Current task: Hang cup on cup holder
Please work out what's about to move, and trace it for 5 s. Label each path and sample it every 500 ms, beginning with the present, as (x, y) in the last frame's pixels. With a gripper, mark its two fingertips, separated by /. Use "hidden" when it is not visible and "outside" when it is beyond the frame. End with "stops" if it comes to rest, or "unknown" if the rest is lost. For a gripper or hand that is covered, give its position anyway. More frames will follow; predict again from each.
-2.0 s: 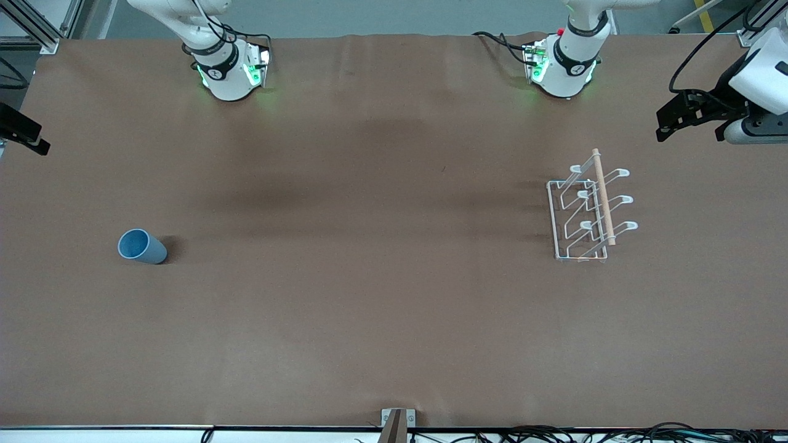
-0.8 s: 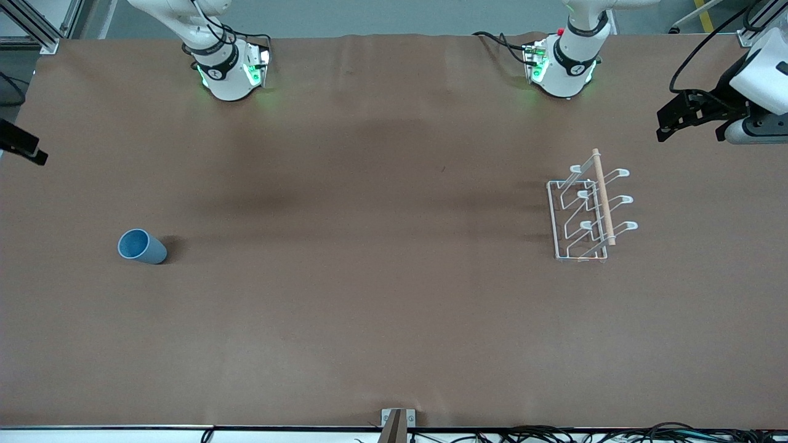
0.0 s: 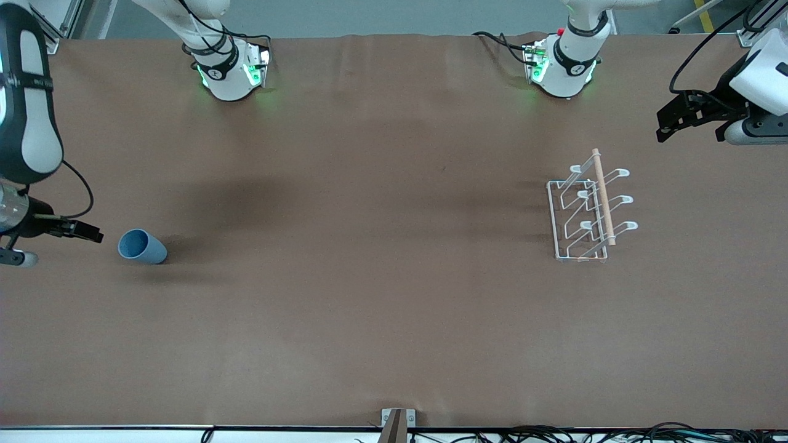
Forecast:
blue cup: (143, 247) (143, 247) (143, 247) (143, 247) (144, 246) (147, 244) (199, 221) (251, 198) (300, 180) (345, 171) (366, 161)
robot's left gripper: (661, 138)/(716, 137) (660, 138)/(715, 137) (659, 138)/(714, 137) (659, 138)/(713, 137) (658, 138)/(713, 137) (658, 138)/(713, 137) (658, 138)/(713, 137) (652, 136)/(705, 136) (563, 135)/(612, 147) (467, 130)/(512, 152) (399, 131)/(439, 160)
robot's right gripper: (62, 232)/(98, 238) (79, 237)/(110, 241) (98, 239)/(126, 243) (111, 243)/(134, 245) (125, 245)/(127, 245) (127, 242)/(128, 243) (181, 225)/(182, 225) (240, 198)/(240, 198) (293, 180)/(293, 180) (336, 172)/(336, 171) (357, 161)/(357, 161)

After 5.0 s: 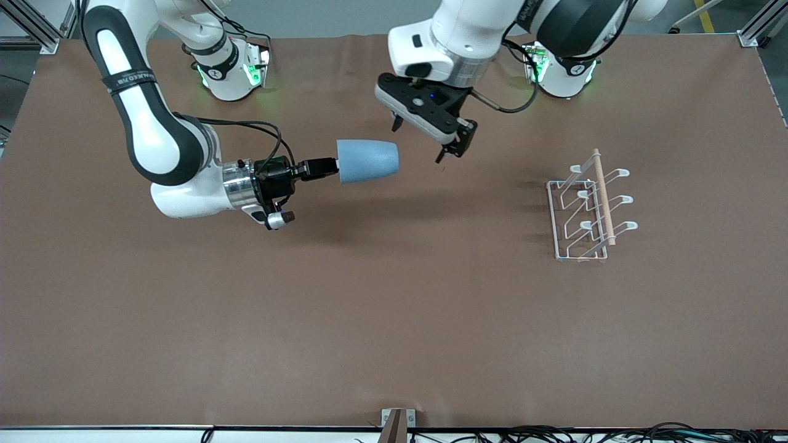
blue cup: (367, 160) (370, 158) (372, 158) (372, 158) (372, 159) (373, 161) (400, 163) (487, 178) (560, 181) (608, 187) (609, 193)
robot's left gripper: (396, 130)/(436, 158) (375, 113)/(406, 146) (370, 135)/(394, 169) (364, 143)/(383, 176) (369, 148)/(381, 178) (371, 152)/(381, 181) (395, 151)/(406, 181) (483, 166)/(496, 196) (571, 166)/(582, 197) (619, 175)/(631, 205) (616, 179)/(627, 205)
robot's right gripper: (358, 160)/(358, 160) (361, 157)/(361, 157) (361, 157)/(361, 157) (361, 157)/(361, 156) (361, 158)/(361, 158) (360, 159)/(360, 157) (353, 162)/(352, 158) (318, 192)/(324, 187) (247, 229)/(267, 222) (176, 251)/(208, 242) (114, 245)/(157, 239)

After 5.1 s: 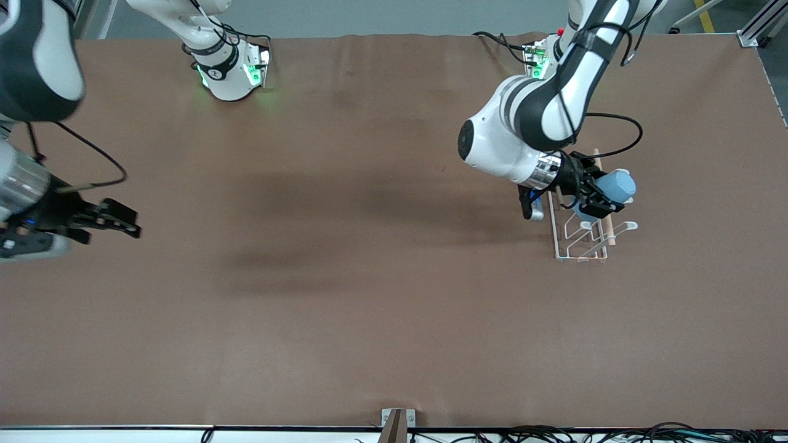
blue cup: (607, 194) (607, 204) (602, 209) (597, 214) (590, 222) (574, 237) stops
robot's left gripper: (612, 181)/(622, 208) (617, 193)/(625, 220) (613, 196)/(620, 223) (607, 203)/(614, 230) (602, 208)/(609, 234) (599, 207)/(610, 238) (574, 209)/(599, 238) (579, 213)/(619, 239) (595, 200)/(649, 210) (648, 182)/(706, 187) (647, 179)/(705, 184)
robot's right gripper: (89, 239)/(135, 233) (14, 182)/(67, 181) (3, 158)/(56, 159) (3, 158)/(57, 158) (16, 159)/(69, 159) stops

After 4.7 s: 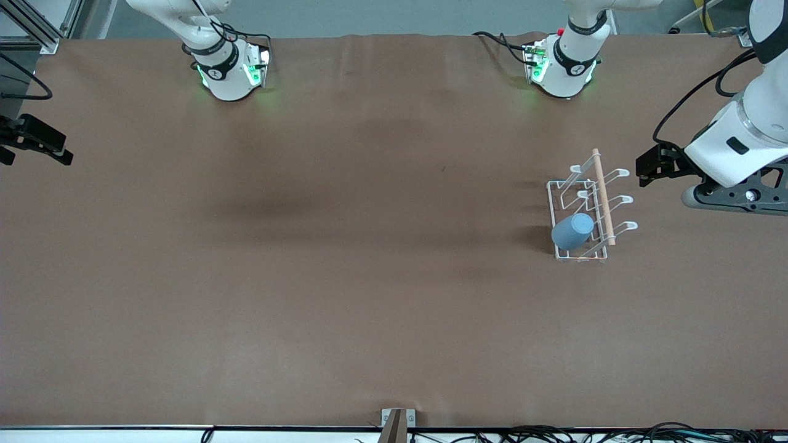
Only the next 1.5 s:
robot's left gripper: (644, 182)/(702, 187) (658, 170)/(714, 174) (662, 147)/(716, 148) (655, 128)/(709, 127)

